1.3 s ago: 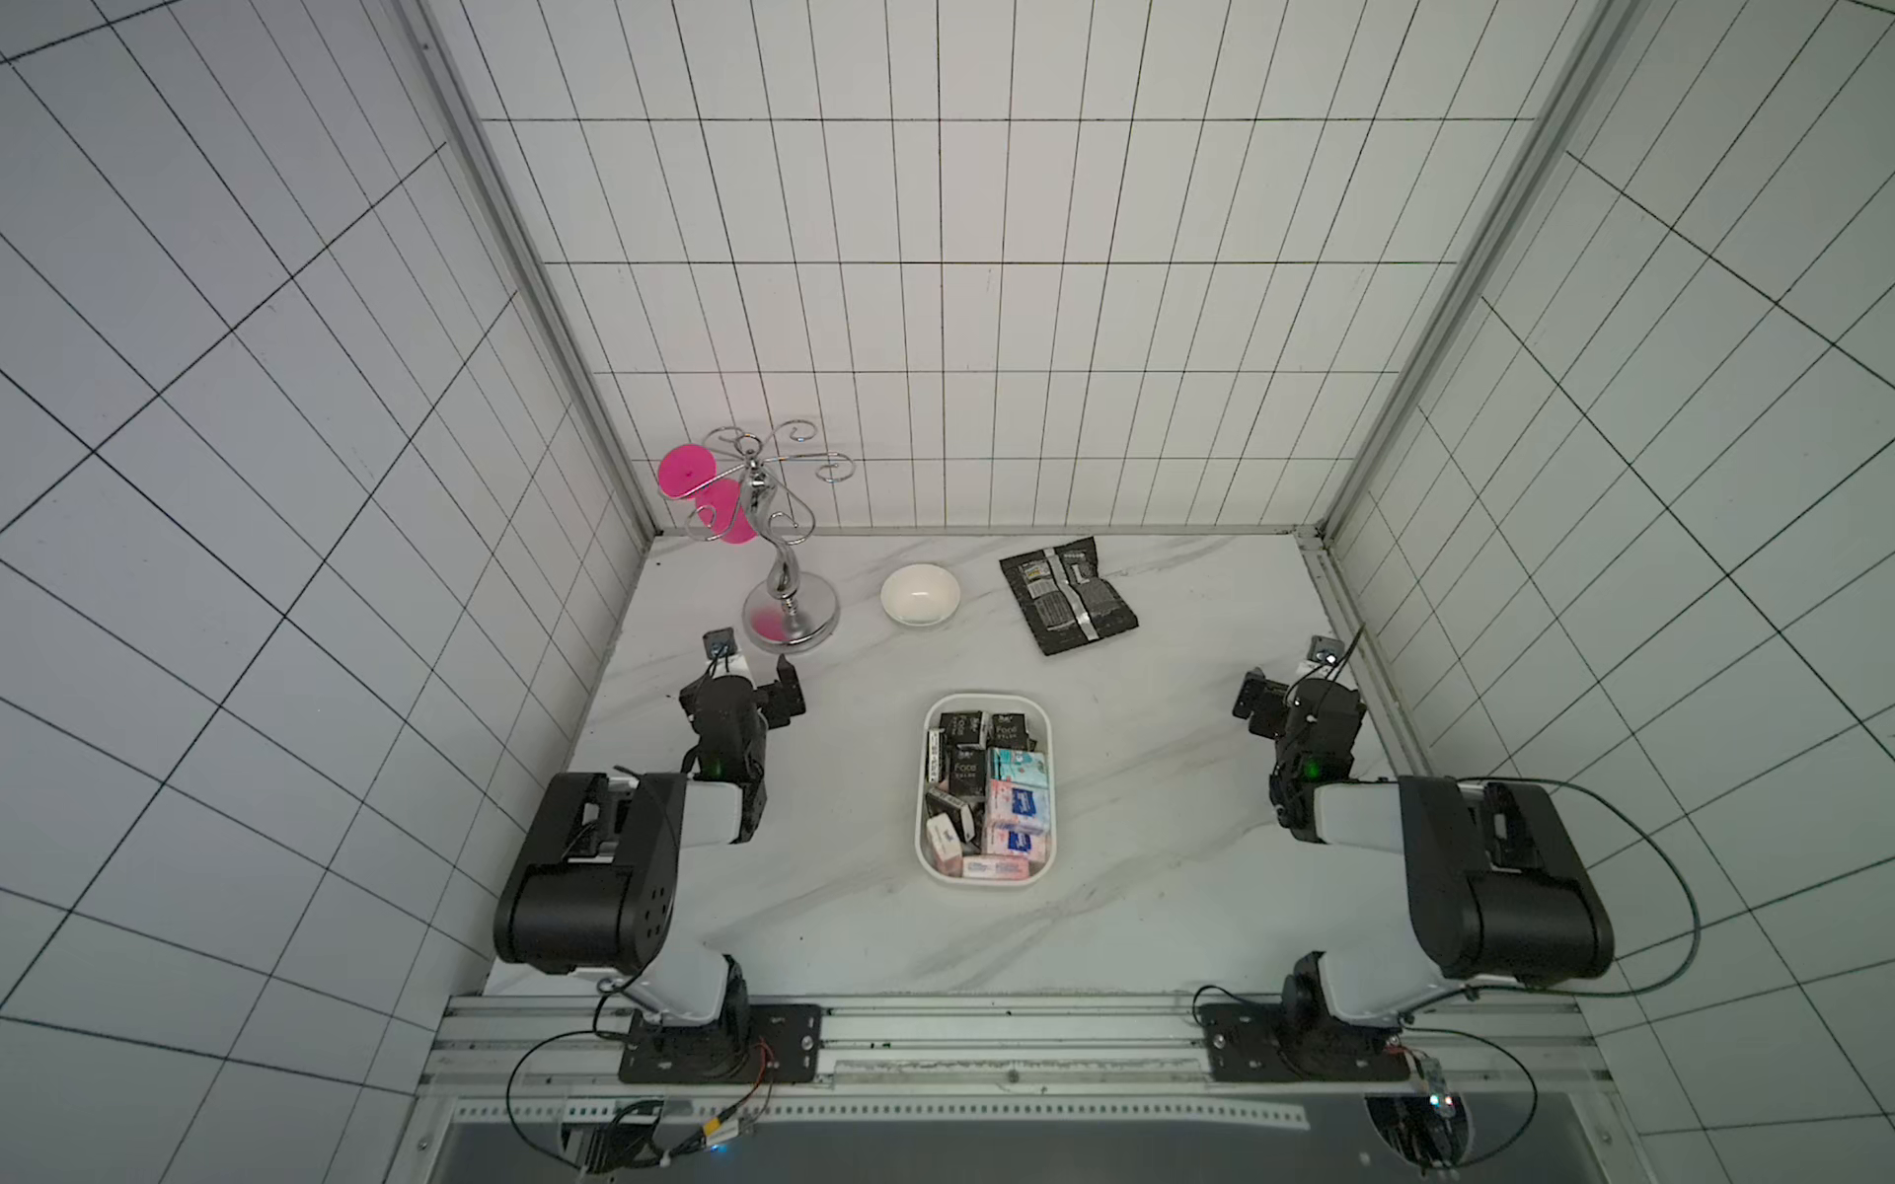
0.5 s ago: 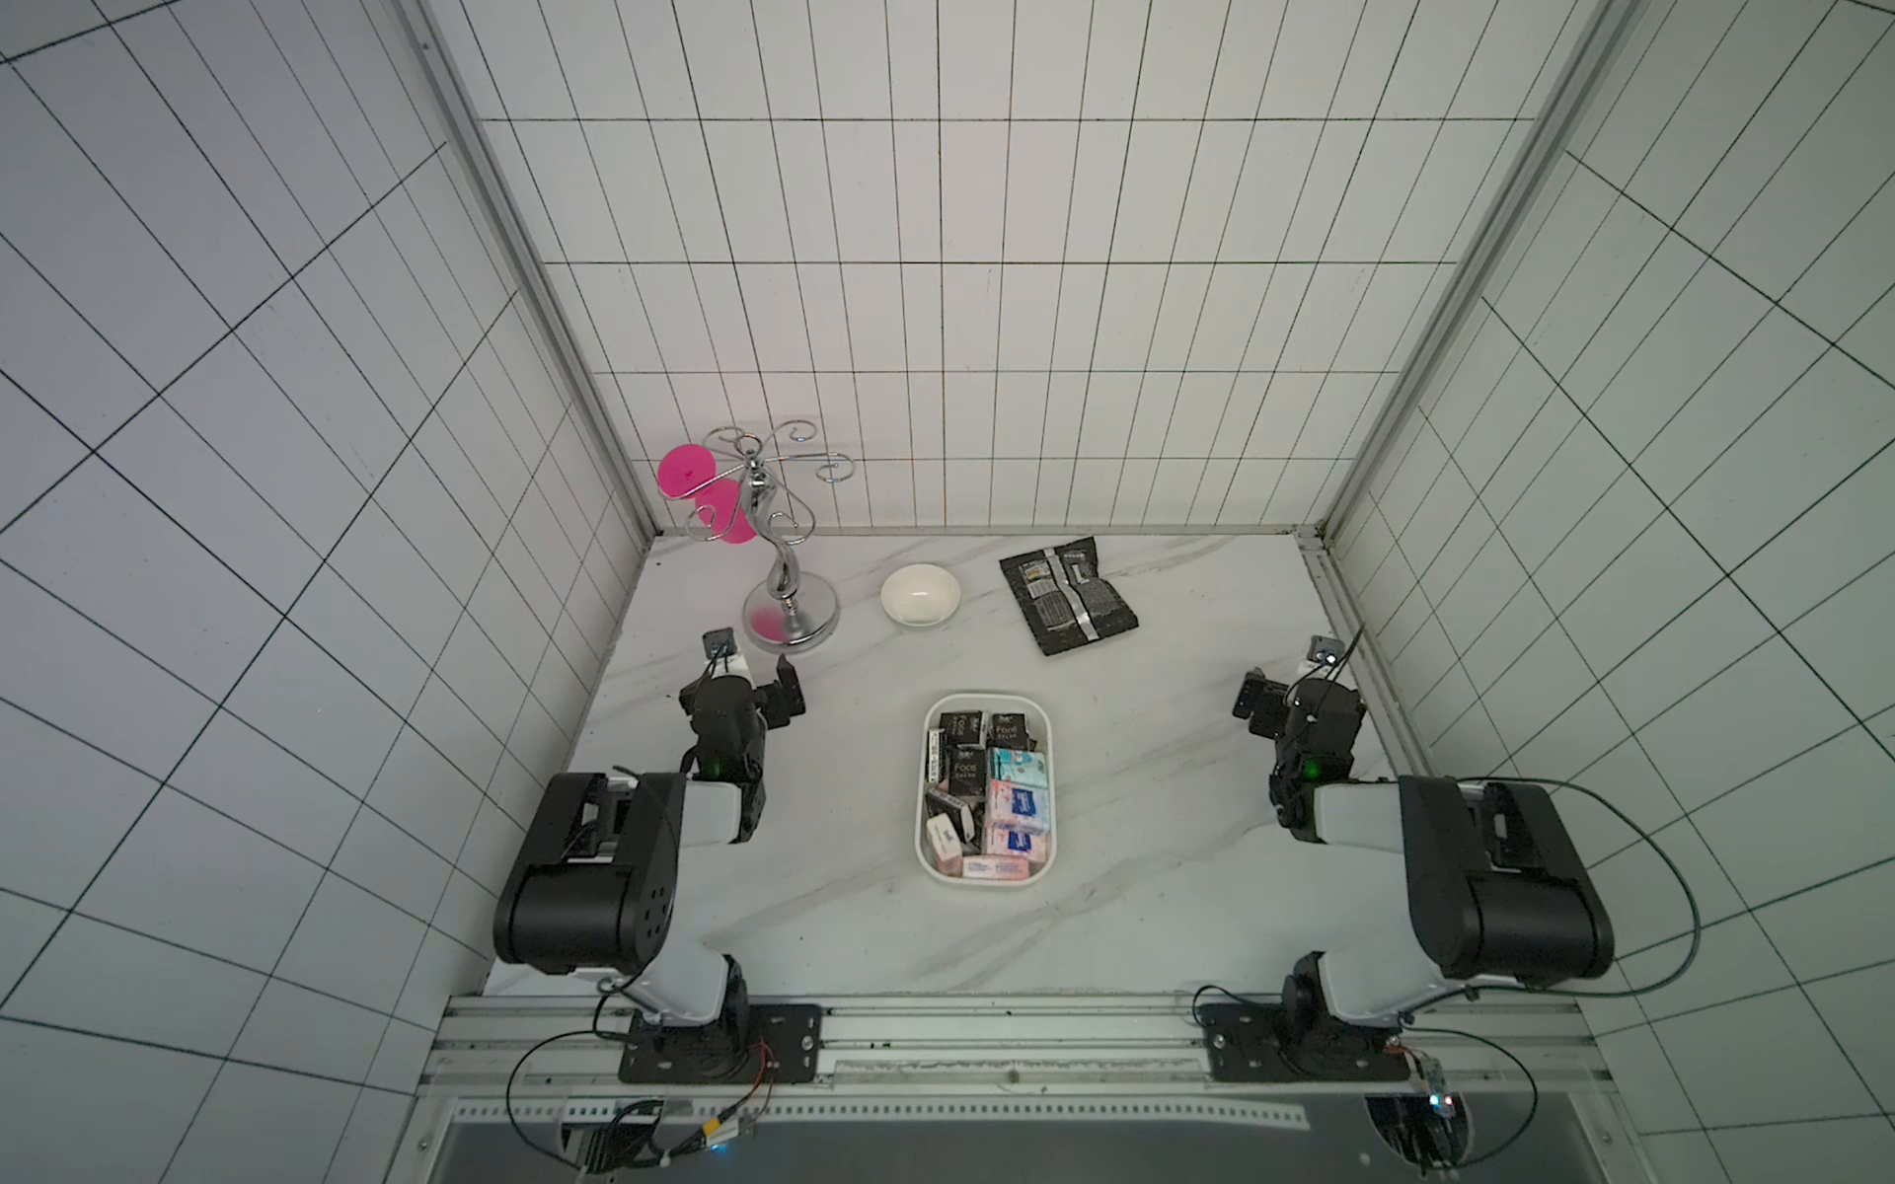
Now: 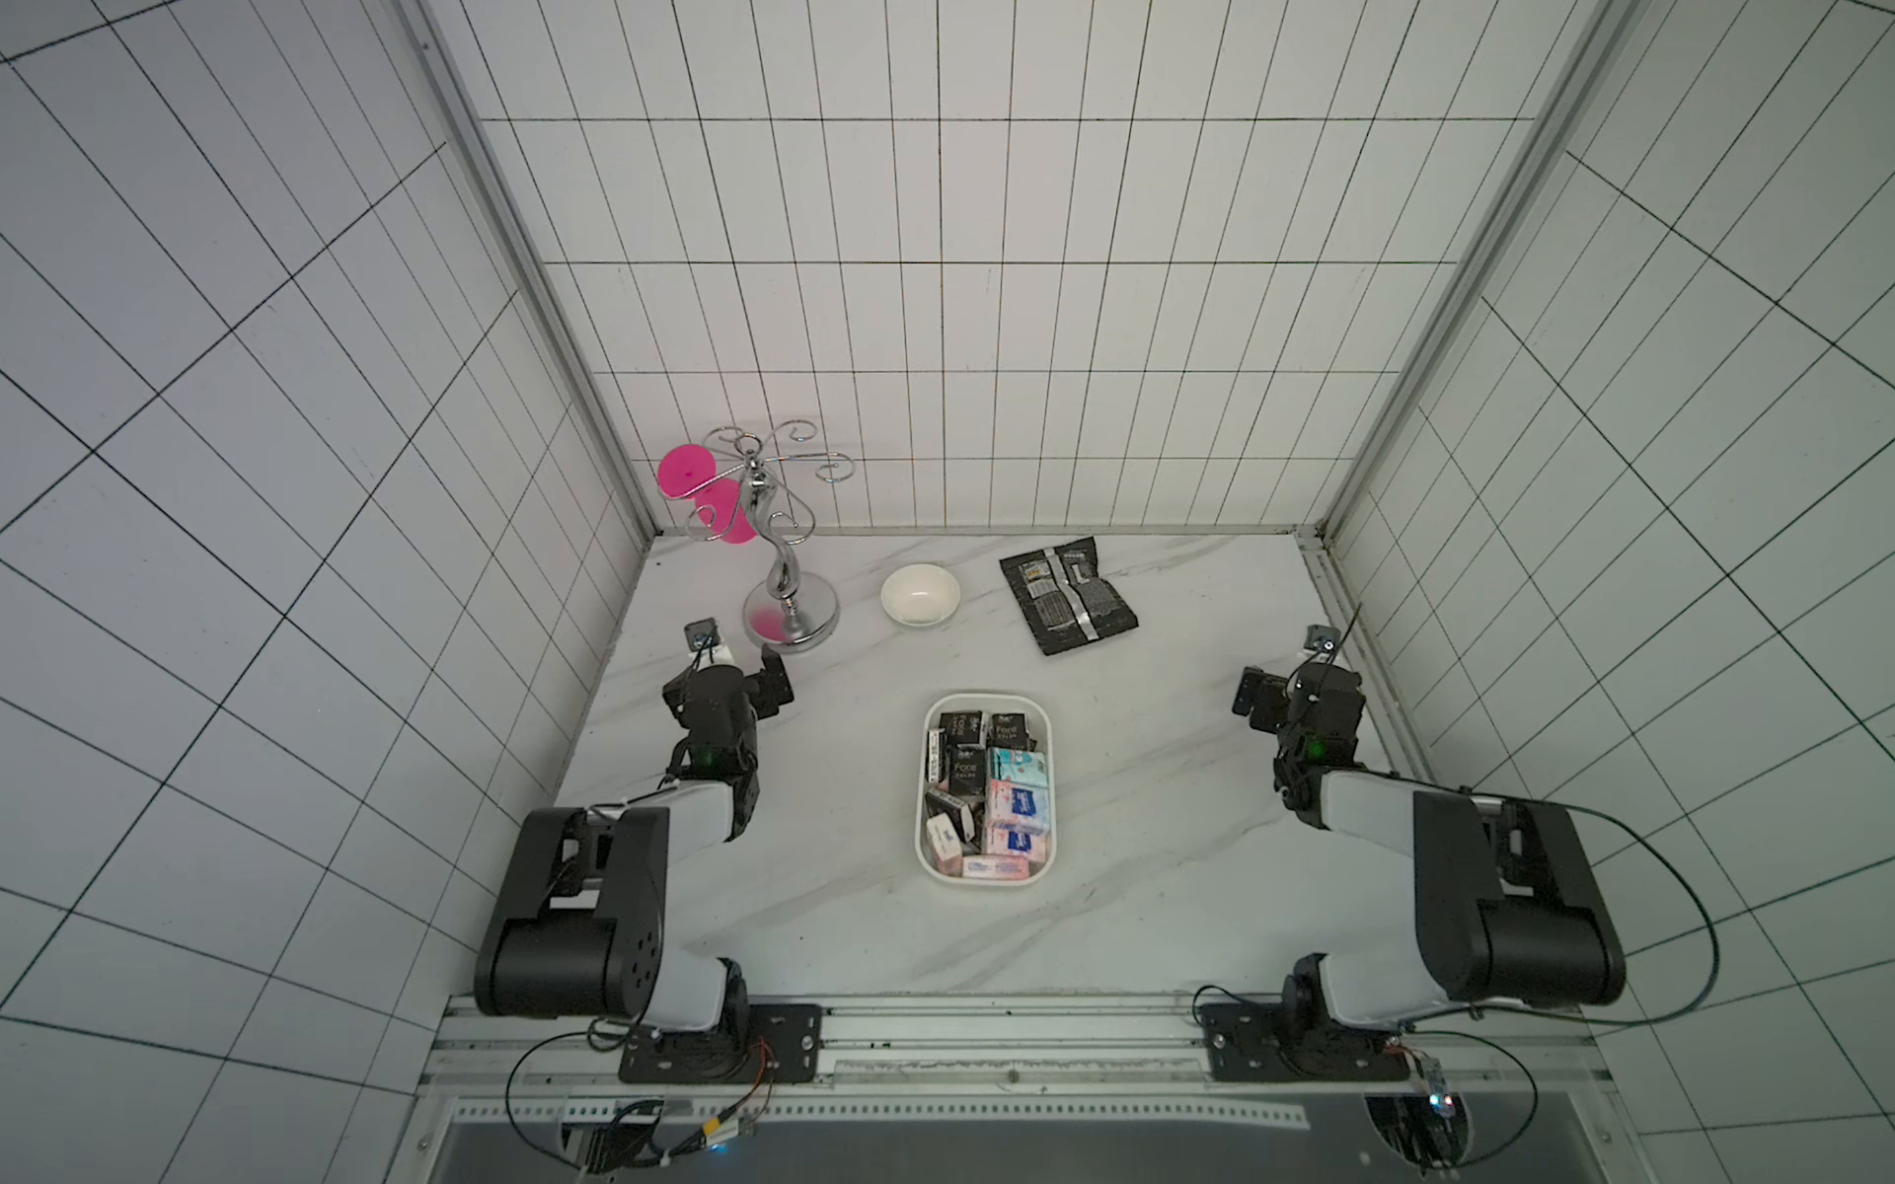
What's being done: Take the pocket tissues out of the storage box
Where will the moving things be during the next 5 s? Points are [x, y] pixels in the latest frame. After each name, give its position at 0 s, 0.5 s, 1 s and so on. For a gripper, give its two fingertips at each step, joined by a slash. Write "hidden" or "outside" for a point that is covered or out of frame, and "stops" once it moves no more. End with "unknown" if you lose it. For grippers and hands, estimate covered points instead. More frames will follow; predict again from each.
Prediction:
black pocket tissue pack: [936, 755] hidden hidden hidden hidden hidden [936, 752] [939, 738] [998, 709] [1101, 713] [1125, 750]
left gripper: [708, 660]/[770, 651] [732, 650]/[791, 648] [757, 640]/[813, 645] [782, 630]/[835, 642] [783, 630]/[836, 642] [784, 630]/[837, 642] [785, 630]/[838, 642] [786, 629]/[840, 641] stops
right gripper: [1247, 669]/[1294, 678] [1141, 712]/[1182, 721] [1035, 756]/[1071, 765] [930, 799]/[959, 808] [933, 777]/[959, 786] [927, 762]/[954, 773] [927, 758]/[947, 766] [935, 740]/[952, 746] [995, 707]/[1011, 718] [1098, 708]/[1106, 730] [1114, 742]/[1128, 765]

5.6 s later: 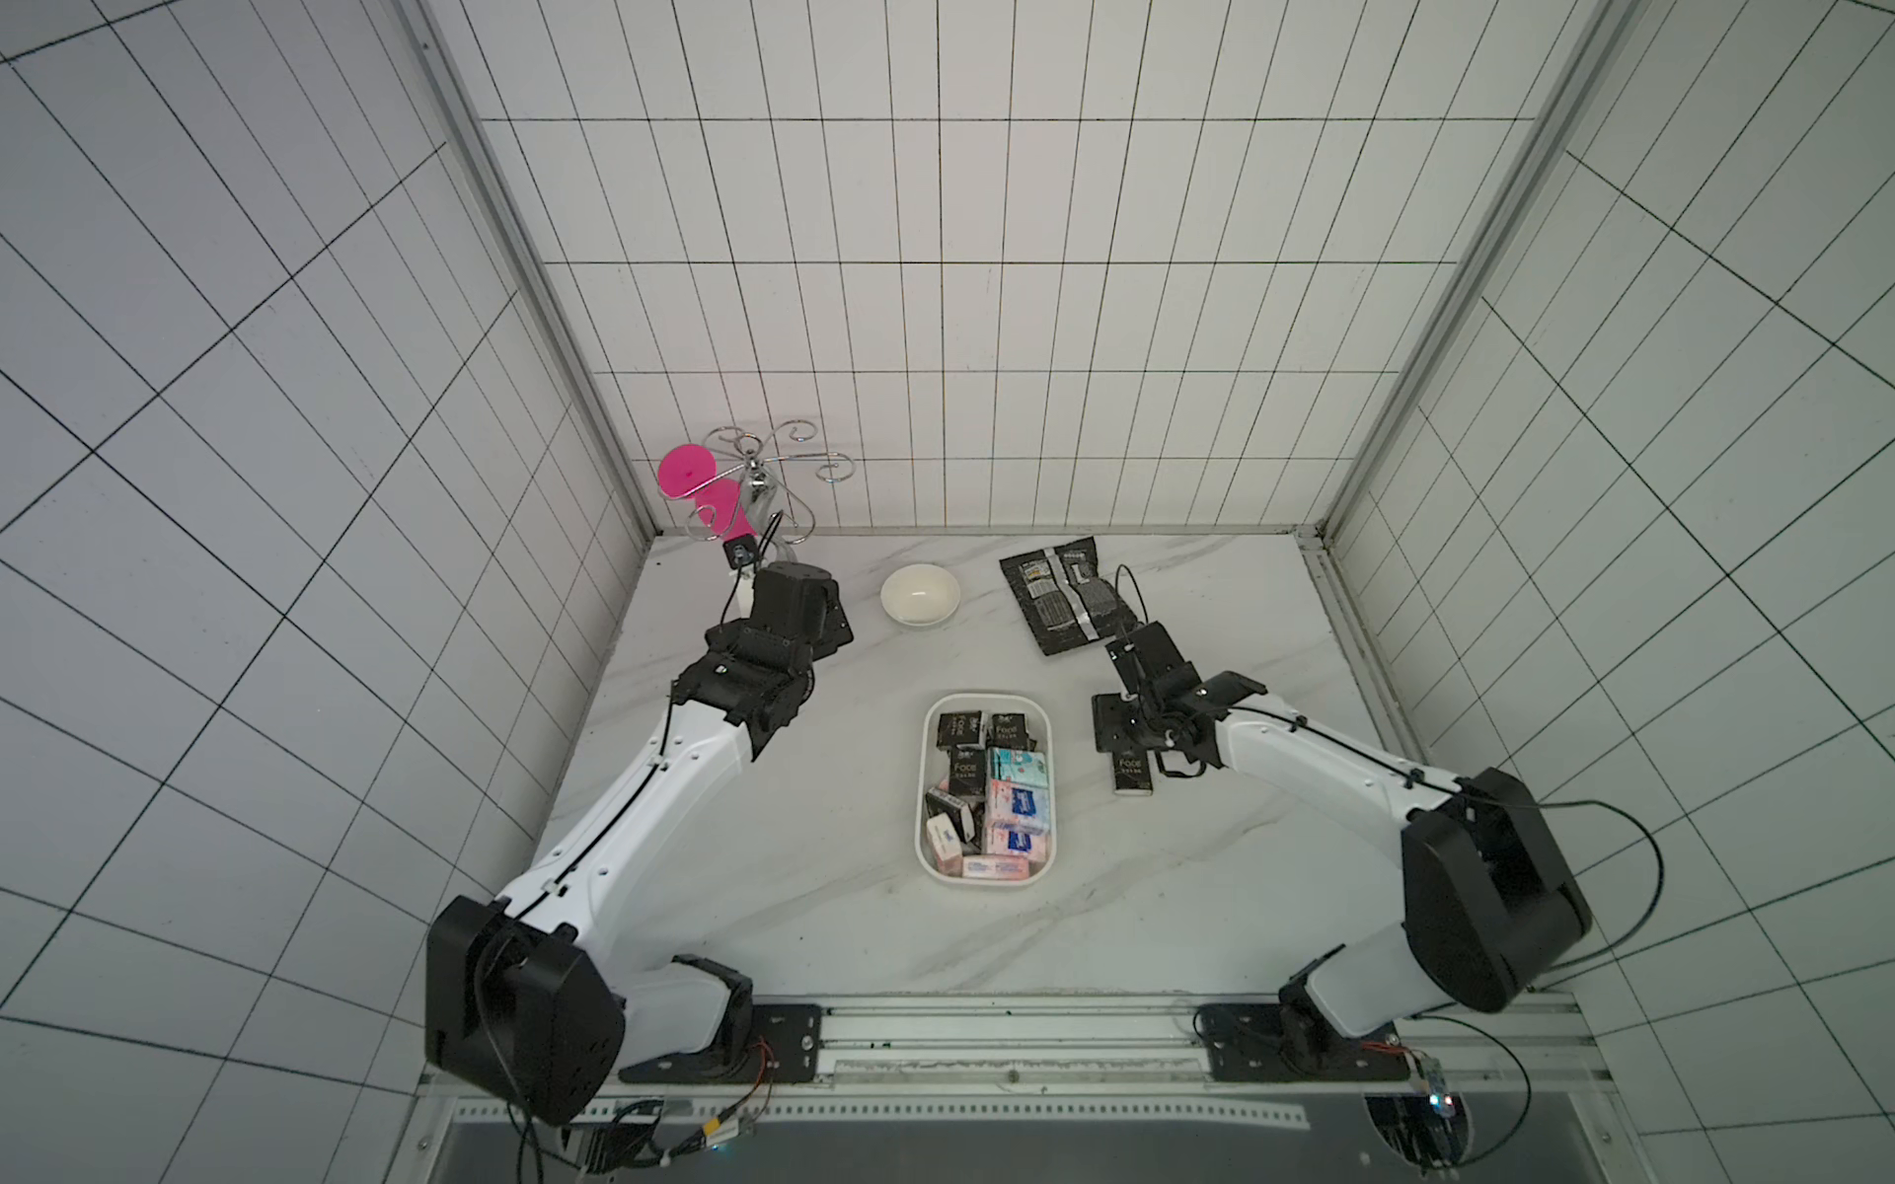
black pocket tissue pack: [1131, 770] [1131, 770] [1128, 767] [1108, 752] [1097, 739] stops
right gripper: [1102, 716]/[1113, 746] [1117, 748]/[1124, 780] [1119, 755]/[1122, 784] [1097, 740]/[1102, 770] [1086, 725]/[1089, 757] [1086, 708]/[1089, 741] [1032, 713]/[1039, 744] [986, 717]/[994, 748] [968, 713]/[974, 746] stops

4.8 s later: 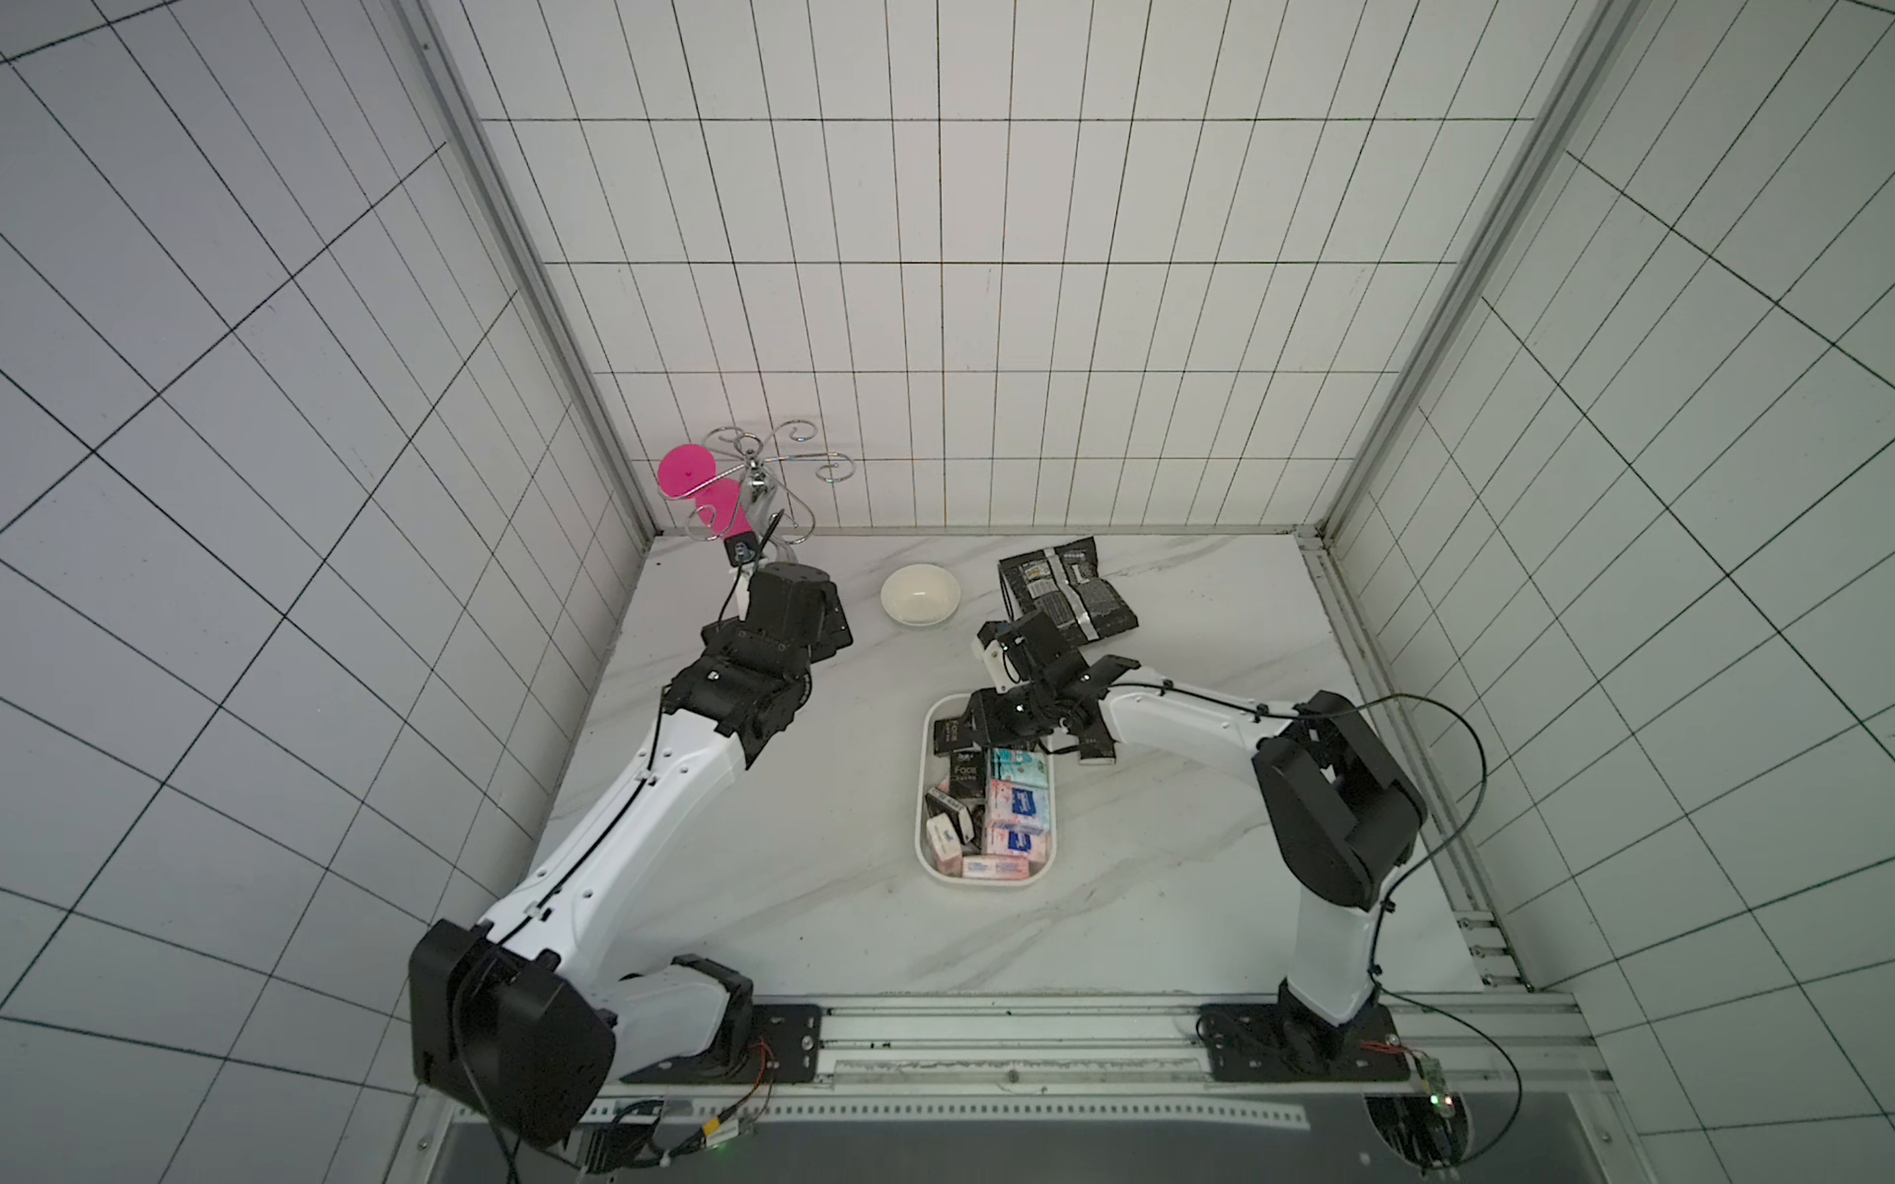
black pocket tissue pack: [953, 734] [966, 707] [1119, 684] [1129, 703] [1139, 723] stops
right gripper: [968, 719]/[974, 743] [983, 697]/[989, 721] [1140, 681]/[1134, 702] [1150, 699]/[1143, 721] [1160, 718]/[1151, 741] [1158, 720]/[1151, 749] [1139, 718]/[1145, 747] stops

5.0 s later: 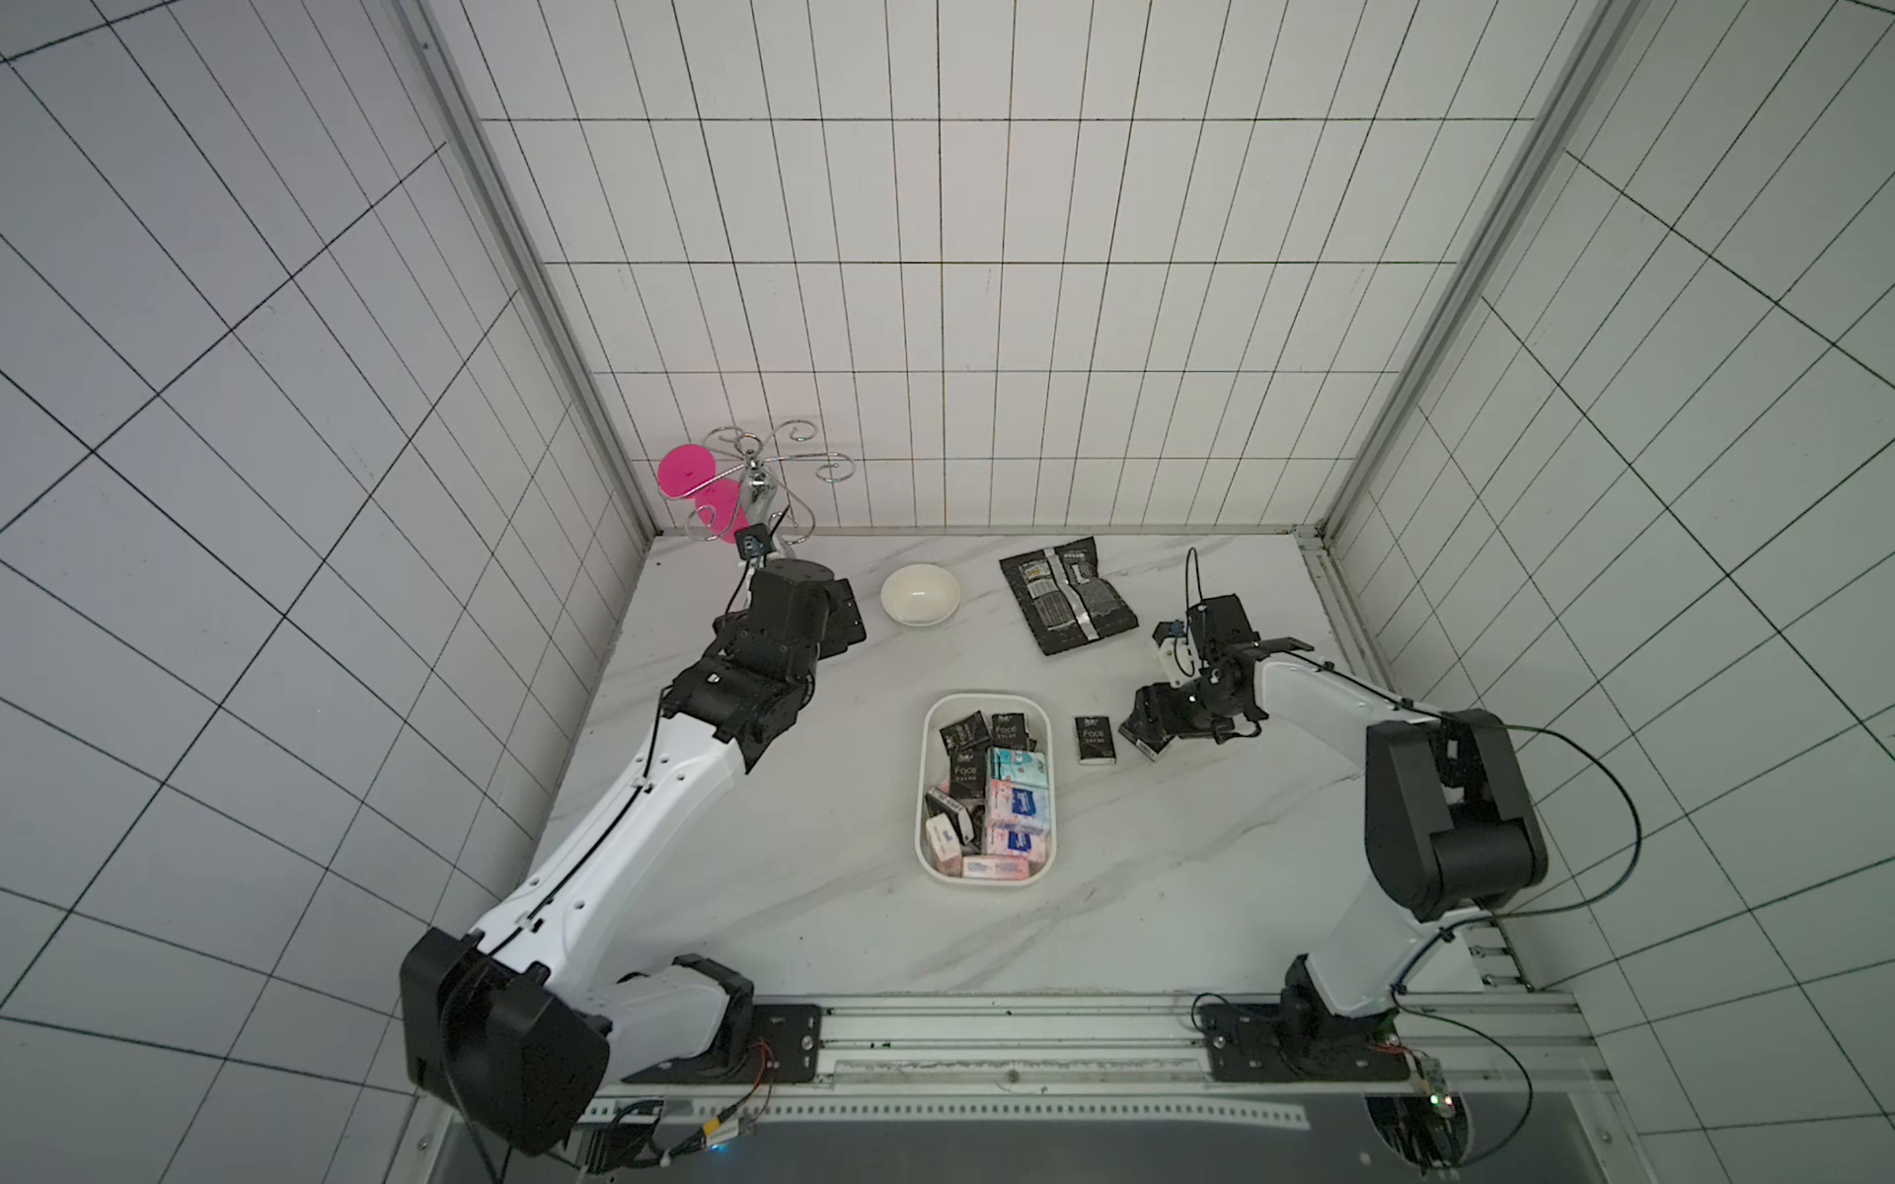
right gripper: [1131, 716]/[1149, 743] [1127, 718]/[1140, 749] [1125, 720]/[1134, 753] [1124, 722]/[1132, 756] [1120, 722]/[1126, 758] [1115, 722]/[1121, 758] [1113, 718]/[1119, 754] [1096, 714]/[1104, 749] [1012, 718]/[1030, 749] [993, 780]/[1021, 804] [976, 757]/[1002, 781]

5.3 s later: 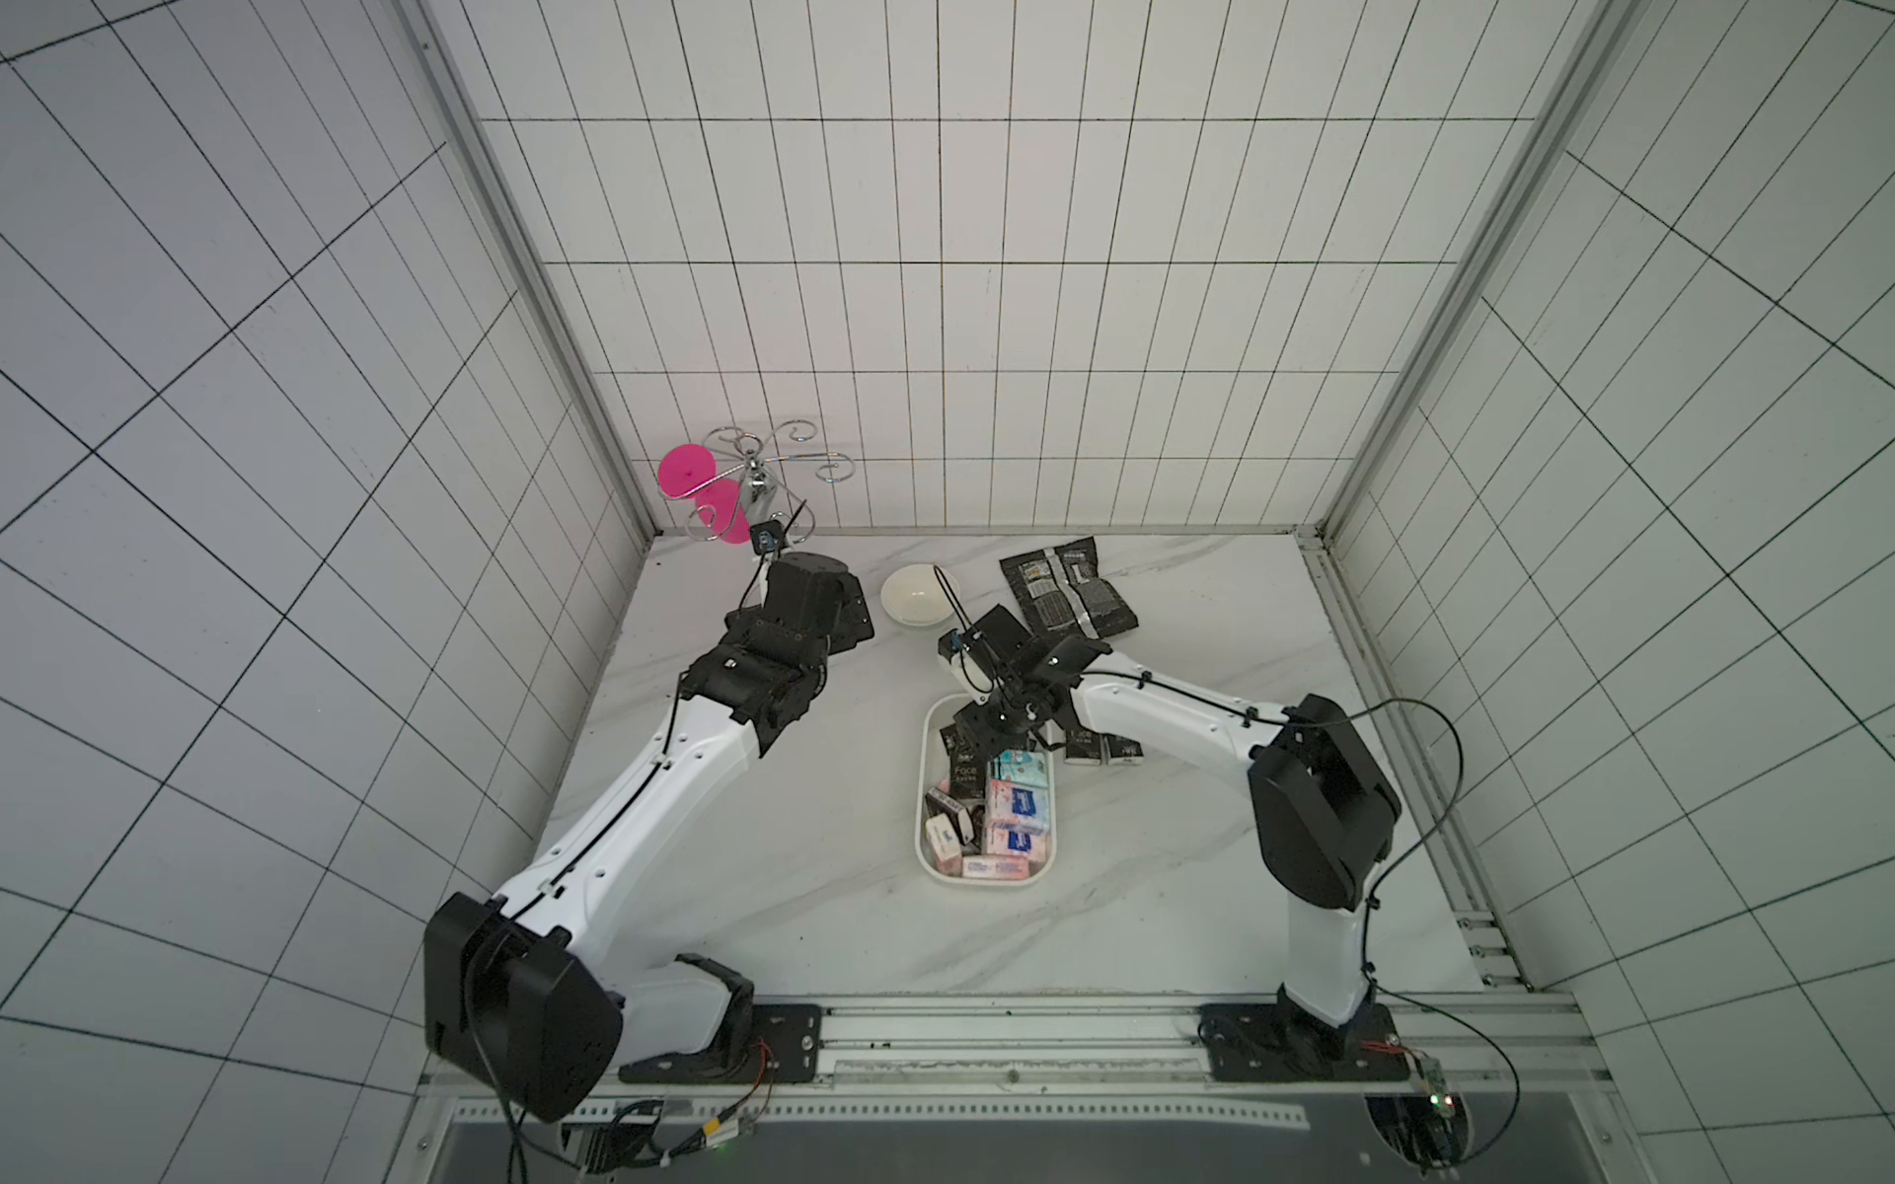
black pocket tissue pack: hidden [1007, 728] [1007, 728] [1004, 729] [1024, 729] [1084, 723] [1143, 717] [1173, 717] [1174, 712] stops
right gripper: [962, 728]/[986, 752] [974, 713]/[995, 743] [983, 719]/[1001, 749] [983, 720]/[1000, 749] [1008, 719]/[1021, 747] [1069, 711]/[1078, 741] [1130, 703]/[1135, 735] [1159, 703]/[1164, 735] [1162, 697]/[1165, 730] [1164, 690]/[1167, 722] [1158, 681]/[1164, 713]

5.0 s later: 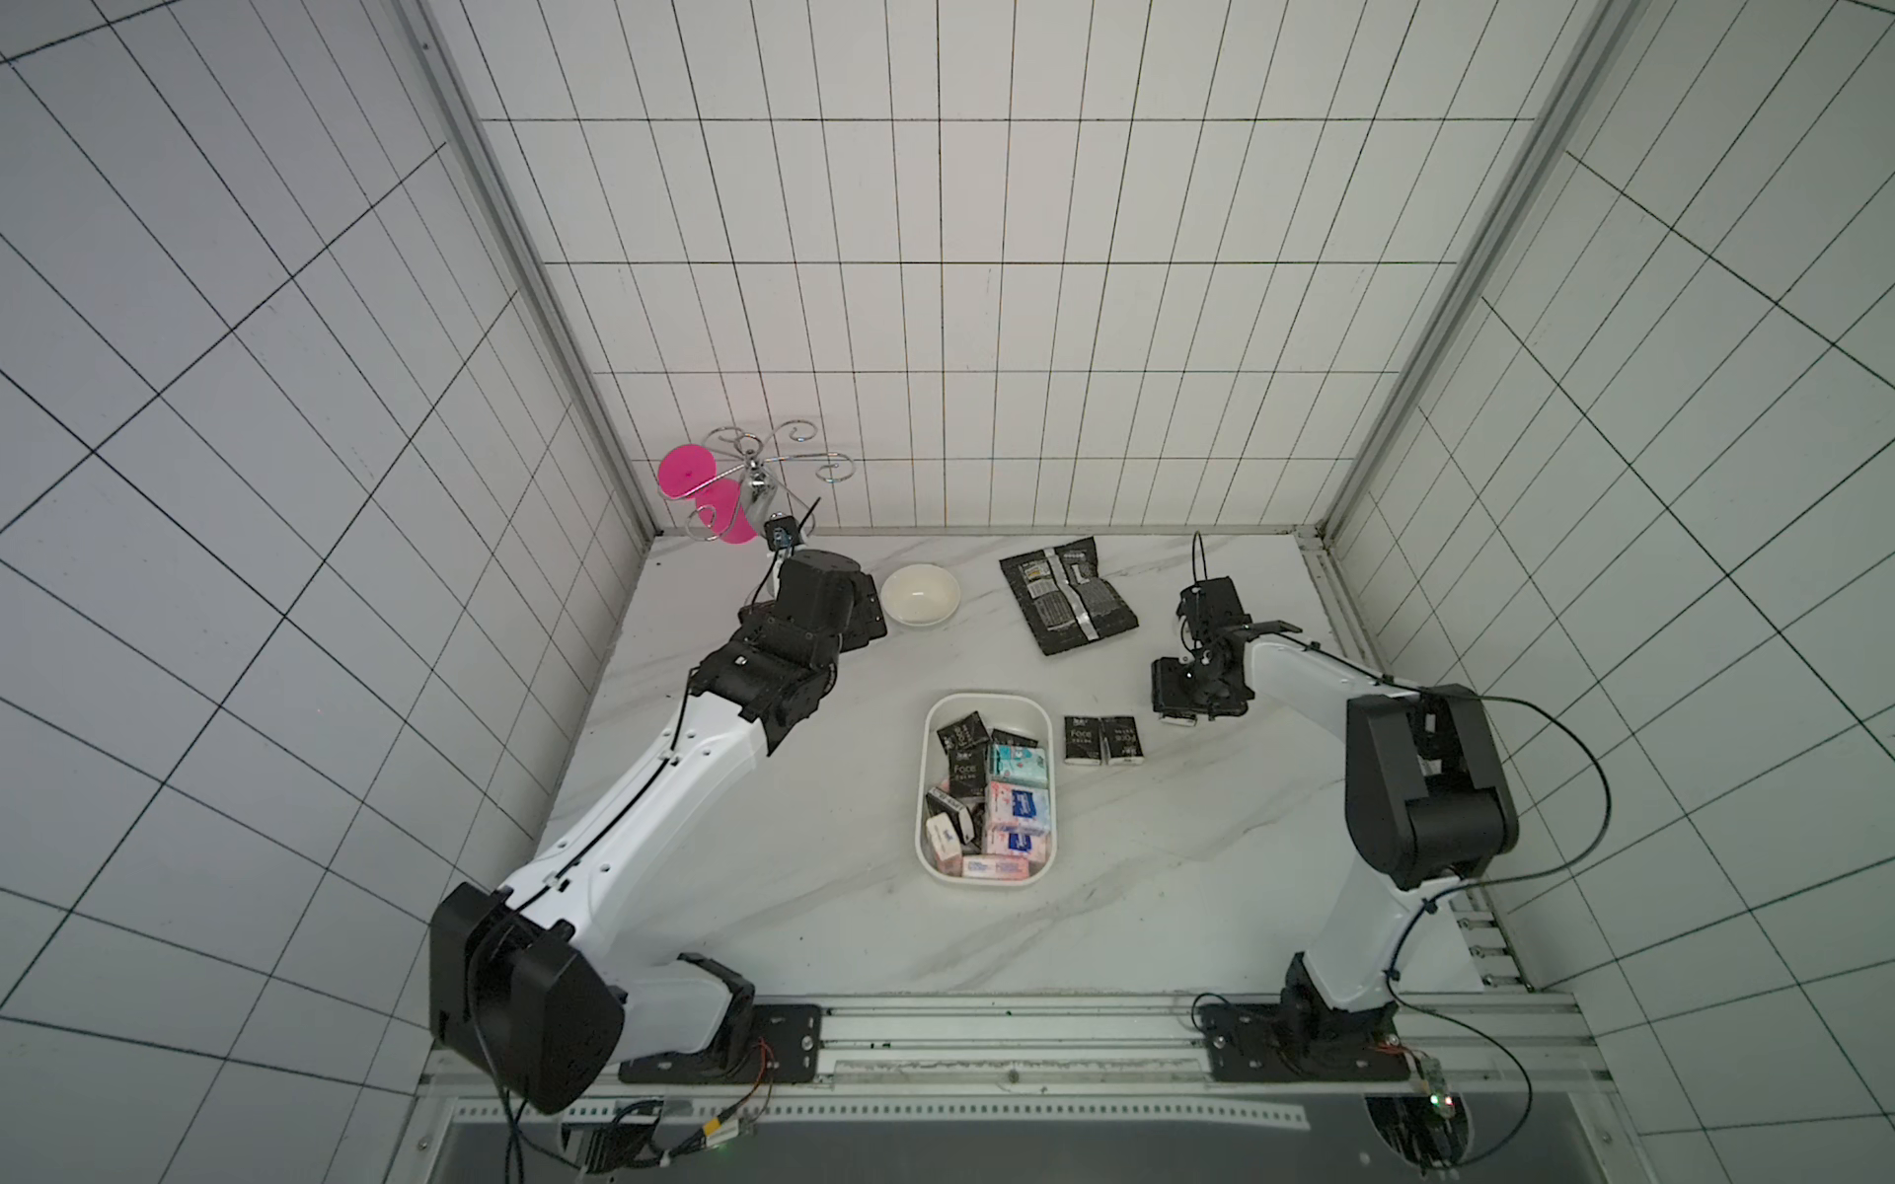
black pocket tissue pack: [1173, 699] [1175, 699] [1171, 726] [1164, 740] [1158, 740] [1158, 740] [1158, 740] [1158, 740] hidden hidden hidden
right gripper: [1158, 681]/[1164, 713] [1164, 684]/[1167, 716] [1159, 709]/[1162, 744] [1149, 722]/[1152, 758] [1143, 725]/[1146, 761] [1140, 725]/[1143, 761] [1142, 710]/[1148, 746] [1046, 710]/[1061, 743] [1002, 725]/[1021, 756] [977, 742]/[998, 771] [952, 760]/[976, 787]

